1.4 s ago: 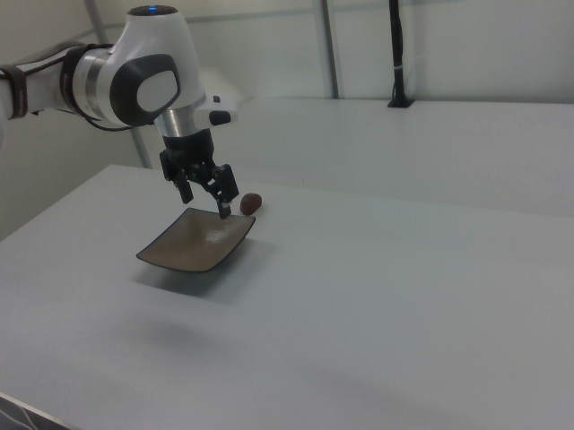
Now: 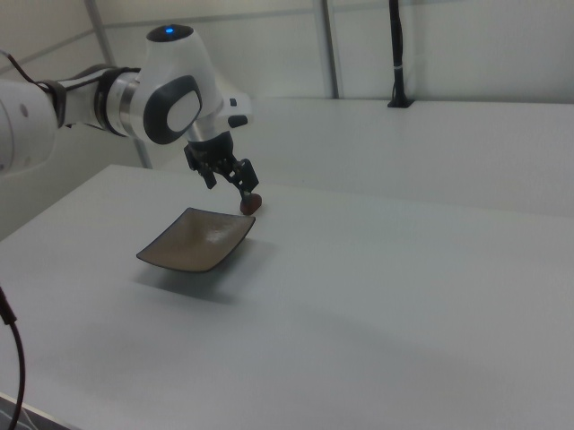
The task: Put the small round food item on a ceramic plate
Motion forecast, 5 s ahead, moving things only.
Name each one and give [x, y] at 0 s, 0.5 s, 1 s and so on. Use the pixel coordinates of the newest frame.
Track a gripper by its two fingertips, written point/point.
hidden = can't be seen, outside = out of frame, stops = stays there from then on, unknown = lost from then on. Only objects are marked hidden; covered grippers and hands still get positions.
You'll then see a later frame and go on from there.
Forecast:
small round reddish-brown food item: [251, 204] [251, 204] [251, 204] [251, 204] [251, 204] [252, 205] [252, 205] [248, 191] [239, 179] [229, 196] [220, 212]
gripper: [248, 200]/[215, 187] [247, 177]/[218, 162] [251, 171]/[224, 156] [268, 191]/[243, 178] [270, 203]/[245, 192] [264, 201]/[239, 191] [263, 208]/[247, 202] [250, 193]/[247, 192] [242, 179]/[239, 177] [238, 190]/[234, 188] [222, 218]/[217, 217]

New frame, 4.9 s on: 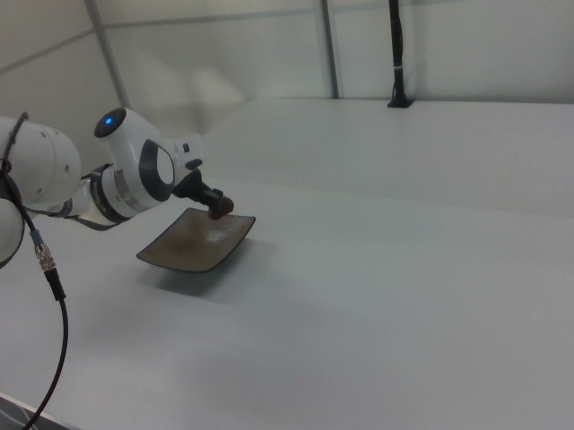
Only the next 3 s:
small round reddish-brown food item: [222, 208] [214, 221] [207, 235] [200, 248] stops
gripper: [224, 208]/[220, 206] [214, 229]/[209, 227] [218, 234]/[193, 227] [212, 247]/[186, 241] [189, 235]/[153, 235] [220, 234]/[184, 225] [232, 227]/[196, 216]

